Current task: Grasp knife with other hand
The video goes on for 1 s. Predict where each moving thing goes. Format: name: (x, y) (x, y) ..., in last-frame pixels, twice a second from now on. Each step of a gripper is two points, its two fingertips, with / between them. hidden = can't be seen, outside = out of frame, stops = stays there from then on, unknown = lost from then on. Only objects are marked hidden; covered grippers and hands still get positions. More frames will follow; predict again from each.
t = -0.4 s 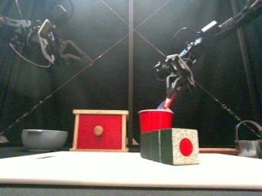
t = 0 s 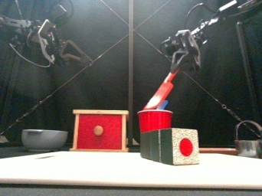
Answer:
red plastic knife: (161, 92) (159, 69) (143, 56)
right gripper: (173, 73)/(171, 71) (180, 54)/(178, 51) (173, 43)/(172, 41)

